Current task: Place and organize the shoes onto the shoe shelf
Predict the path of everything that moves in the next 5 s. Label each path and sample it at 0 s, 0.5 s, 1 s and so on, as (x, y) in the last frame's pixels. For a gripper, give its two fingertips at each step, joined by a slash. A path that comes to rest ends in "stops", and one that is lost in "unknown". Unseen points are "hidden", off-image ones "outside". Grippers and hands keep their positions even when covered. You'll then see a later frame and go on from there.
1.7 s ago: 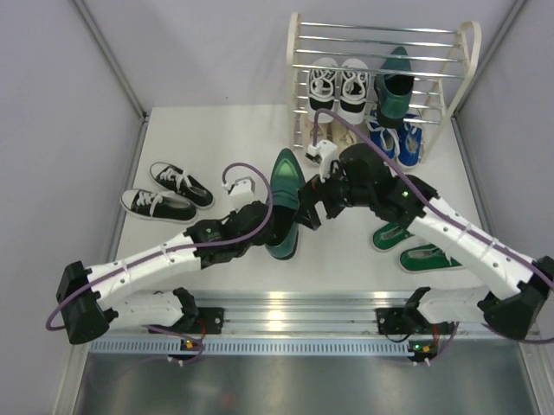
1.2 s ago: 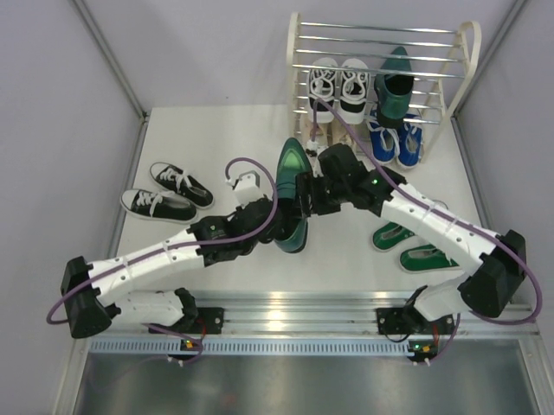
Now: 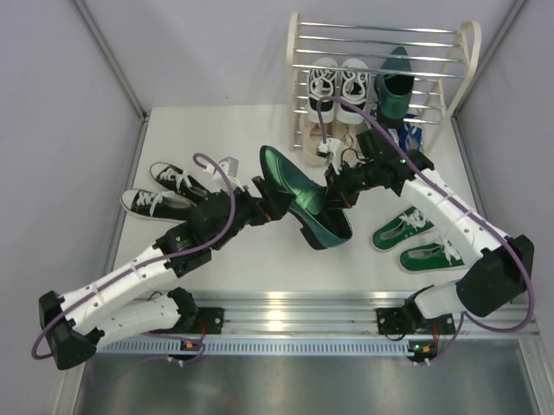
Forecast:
shiny green loafer: (306, 200) (298, 205) (295, 210) (299, 210) (304, 209) (333, 193) (380, 187) (420, 176) (424, 151) (426, 129) (427, 116)
robot's left gripper: (269, 200)/(293, 195) (285, 190)/(289, 189) (267, 193)/(273, 189) (277, 194)/(282, 190) (278, 195)/(283, 191) (254, 178)/(271, 170) (241, 186)/(262, 180) (239, 188)/(260, 184) stops
robot's right gripper: (321, 206)/(321, 206) (326, 211)/(327, 210) (352, 233)/(348, 203) (349, 255)/(338, 234) (341, 244)/(341, 244) (363, 235)/(363, 234) (396, 236)/(396, 236) (412, 212)/(413, 212) (419, 185)/(419, 184) (424, 166)/(424, 165) (426, 151)/(426, 150)

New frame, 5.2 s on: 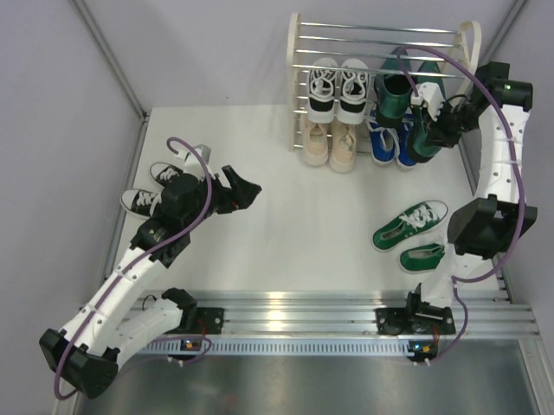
shiny green loafer: (427, 112) (427, 110) (428, 103) (428, 98) (428, 94) (427, 91) stops
robot's right gripper: (426, 143)/(426, 142) (426, 140)/(426, 139) (427, 135)/(428, 134) (425, 125)/(426, 124) (422, 123)/(422, 123) (415, 121)/(416, 121) (412, 117)/(412, 117) (408, 119)/(408, 119) (409, 117)/(411, 114) (411, 118)/(420, 101) (414, 108)/(432, 82)

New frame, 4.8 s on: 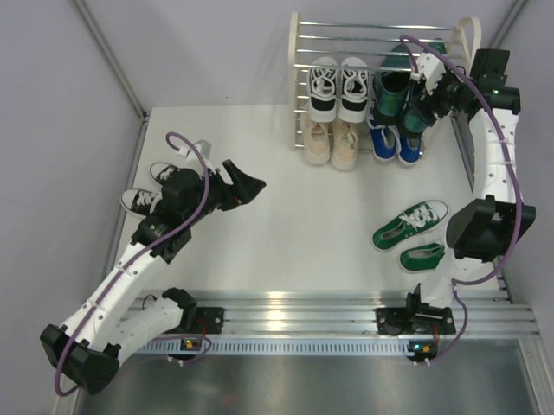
robot's right gripper: (413, 112)/(427, 90) (414, 102)/(442, 75) (413, 127)/(444, 130) (405, 122)/(436, 126) (411, 123)/(428, 123) (415, 122)/(433, 119) (419, 120)/(437, 115) (420, 116)/(438, 111) (418, 116)/(435, 111) (417, 115)/(434, 111) (414, 112)/(432, 110)

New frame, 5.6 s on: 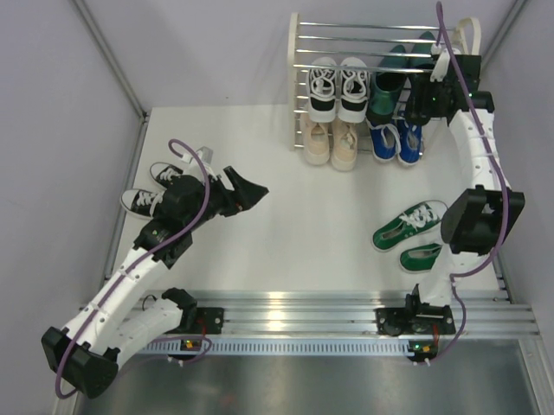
robot's left gripper: (248, 195)/(266, 189) (248, 195)/(266, 189) (249, 196)/(267, 189) (249, 196)/(268, 190) (250, 196)/(268, 190) (251, 197)/(269, 191) (251, 197)/(269, 191) (254, 190)/(272, 184) (294, 123)/(315, 119) (301, 102)/(322, 99) (306, 93)/(324, 89)
robot's right gripper: (412, 110)/(430, 109) (408, 112)/(426, 112) (403, 113)/(421, 112) (402, 114)/(419, 111) (404, 114)/(419, 111) (405, 114)/(421, 111) (400, 118)/(425, 113) (406, 114)/(434, 105) (458, 114)/(483, 108) (441, 146)/(463, 141) (437, 152)/(458, 148)

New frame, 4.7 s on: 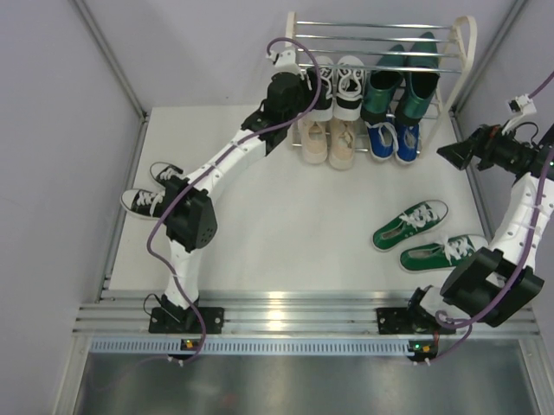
robot's left gripper: (302, 93)/(323, 90) (311, 94)/(318, 92) (310, 93)/(311, 92) (301, 90)/(301, 90) (302, 92)/(302, 92) (297, 90)/(312, 86) (311, 70)/(327, 65) (329, 90)/(342, 83) (331, 96)/(345, 89) (338, 96)/(339, 96) (335, 97)/(337, 96)

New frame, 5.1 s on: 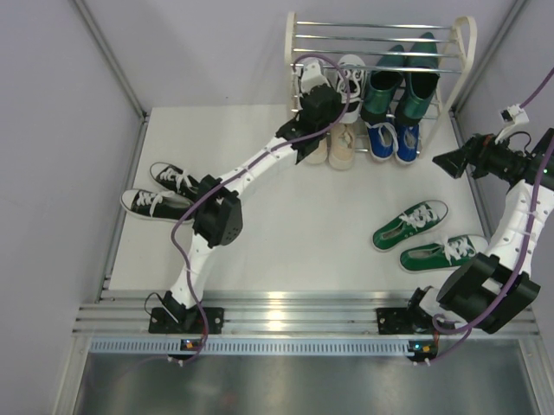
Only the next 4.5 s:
robot's left gripper: (336, 97)/(338, 97) (333, 96)/(335, 96) (329, 90)/(331, 89) (328, 90)/(330, 89) (328, 95)/(330, 94) (326, 98)/(328, 97) (325, 96)/(327, 95) (322, 98)/(337, 89) (319, 87)/(341, 76) (277, 117)/(302, 114)
robot's right gripper: (435, 158)/(457, 153) (435, 159)/(456, 154) (396, 171)/(414, 155) (369, 128)/(370, 128) (356, 117)/(356, 117) (352, 111)/(352, 111) (351, 109)/(352, 108) (345, 108)/(366, 80) (368, 116)/(382, 87) (366, 113)/(379, 87)

